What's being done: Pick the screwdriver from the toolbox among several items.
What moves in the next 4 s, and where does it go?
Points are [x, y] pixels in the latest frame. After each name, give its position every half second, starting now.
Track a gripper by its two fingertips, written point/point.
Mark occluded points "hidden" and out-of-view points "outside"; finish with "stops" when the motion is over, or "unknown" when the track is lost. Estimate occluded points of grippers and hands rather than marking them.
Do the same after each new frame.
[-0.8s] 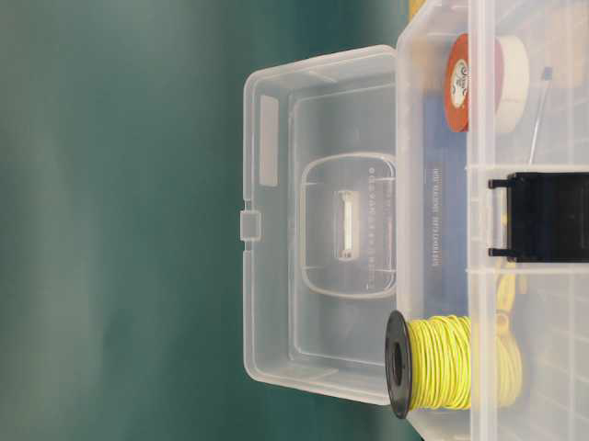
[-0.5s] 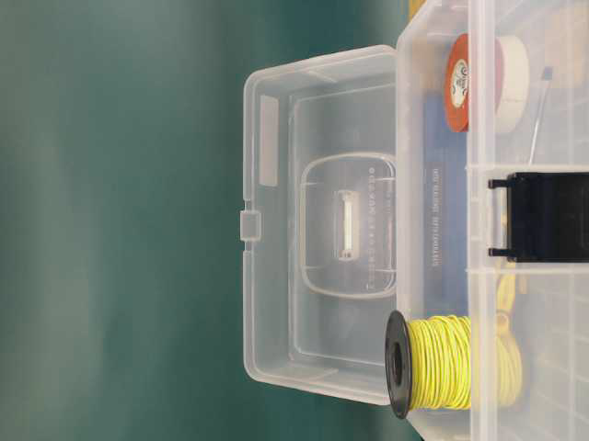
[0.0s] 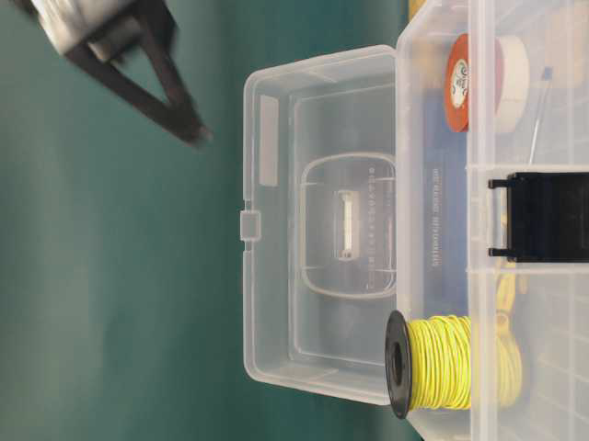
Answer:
yellow and black screwdriver: [518, 219] [518, 219] [521, 223] [474, 224] [485, 246] [564, 285] hidden hidden hidden
black robot gripper: [202, 148]/[211, 137] [397, 245]/[398, 231] [510, 294]/[506, 275] [470, 286]/[470, 268] [477, 303]/[480, 283] [569, 350]/[570, 322] outside outside [219, 163]/[237, 134]

